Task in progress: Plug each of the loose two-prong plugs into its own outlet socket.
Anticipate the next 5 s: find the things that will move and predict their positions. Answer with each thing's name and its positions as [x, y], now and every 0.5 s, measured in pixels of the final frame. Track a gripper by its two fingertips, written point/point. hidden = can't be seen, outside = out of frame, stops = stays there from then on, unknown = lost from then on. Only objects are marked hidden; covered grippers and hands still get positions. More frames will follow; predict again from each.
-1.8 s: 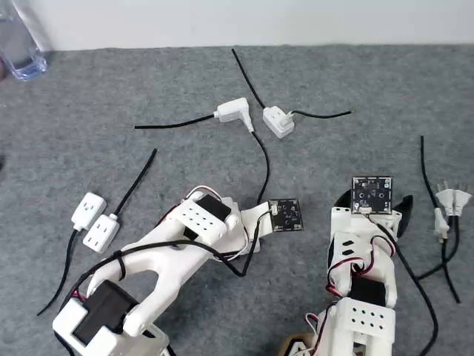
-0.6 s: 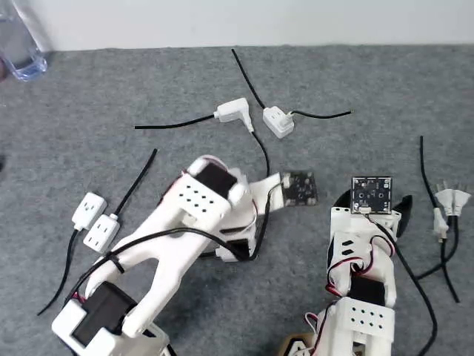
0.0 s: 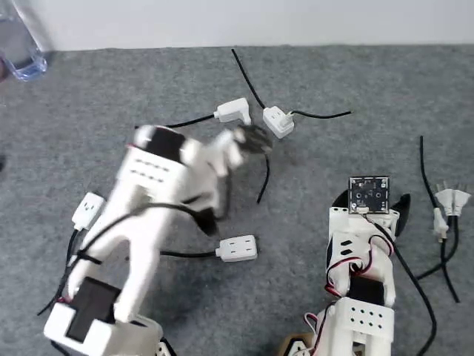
left gripper: [196, 188]/[215, 233] [143, 187]/[176, 220] [114, 200]/[157, 226] [120, 221]/[166, 245] [131, 225]/[176, 248] [144, 231]/[185, 259] stops
right gripper: [350, 188]/[409, 194] [348, 195]/[406, 201] [349, 200]/[406, 205] [357, 200]/[416, 198] [390, 189]/[444, 178] [432, 183]/[472, 173] [441, 198]/[470, 191] [437, 203]/[464, 197] [437, 203]/[462, 197] [442, 197]/[465, 191] [443, 188]/[464, 181]

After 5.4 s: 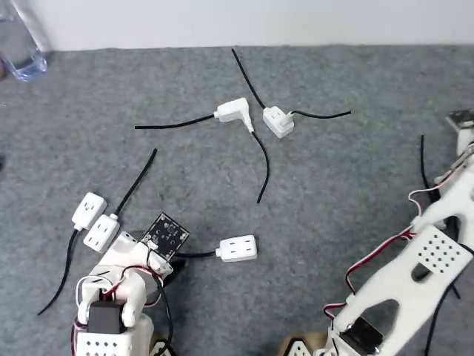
white two-prong plug with black cord: hidden hidden hidden hidden [414, 120] [410, 108] hidden [307, 274] [300, 273] [297, 264] [299, 257]
right gripper: [437, 201]/[458, 195] [438, 204]/[455, 198] [441, 200]/[454, 194] [425, 163]/[438, 156] [411, 129]/[424, 122] [390, 145]/[401, 136] [351, 222]/[359, 211] [326, 271]/[329, 258] [310, 279]/[311, 266] [308, 270]/[309, 258] [308, 264]/[309, 251]

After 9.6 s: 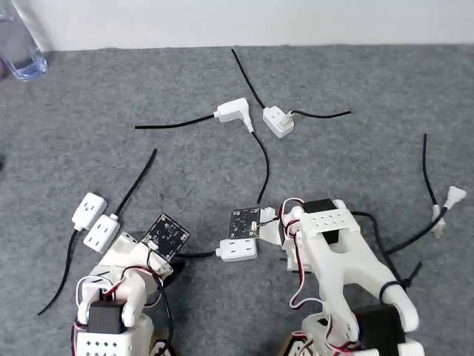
white two-prong plug with black cord: [297, 260] [297, 258] [298, 256] [300, 244] hidden hidden hidden hidden hidden hidden hidden
left gripper: [147, 232]/[186, 262] [147, 232]/[186, 262] [147, 232]/[186, 262] [136, 198]/[185, 218] [124, 167]/[167, 170] [153, 175]/[184, 172] [191, 191]/[211, 185] [230, 208]/[238, 198] [230, 208]/[238, 197] [221, 202]/[227, 191] [221, 202]/[227, 191]
right gripper: [304, 268]/[305, 254] [303, 266]/[306, 253] [302, 264]/[307, 251] [304, 252]/[309, 240] [296, 230]/[302, 218] [284, 220]/[290, 208] [271, 213]/[278, 201] [258, 205]/[265, 194] [256, 211]/[261, 199] [251, 206]/[257, 194] [249, 207]/[255, 195]

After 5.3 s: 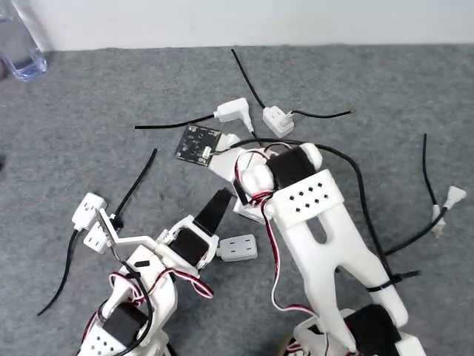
left gripper: [221, 202]/[227, 191] [221, 207]/[228, 196] [219, 206]/[225, 195] [218, 206]/[224, 195] [218, 207]/[225, 195] [220, 208]/[227, 196] [224, 211]/[231, 200] [224, 211]/[231, 200] [224, 211]/[231, 200] [208, 202]/[214, 190] [189, 191]/[192, 179]
right gripper: [248, 208]/[254, 196] [241, 220]/[245, 208] [242, 224]/[247, 211] [241, 223]/[245, 211] [240, 222]/[245, 210] [239, 223]/[244, 210] [240, 224]/[244, 211] [239, 223]/[244, 211] [239, 223]/[244, 210] [243, 219]/[248, 207] [249, 215]/[254, 203]

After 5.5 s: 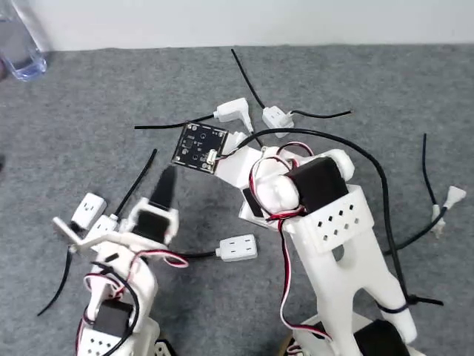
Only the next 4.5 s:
white two-prong plug with black cord: hidden hidden hidden [245, 245] [247, 244] [248, 243] [250, 243] [252, 242] stops
left gripper: [170, 180]/[171, 167] [118, 218]/[111, 203] [87, 241]/[75, 226] stops
right gripper: [254, 211]/[259, 199] [258, 228]/[259, 215] [259, 240]/[257, 227] [254, 248]/[251, 235] [254, 249]/[251, 237] [256, 248]/[253, 236] [257, 248]/[254, 235] [260, 247]/[257, 235] stops

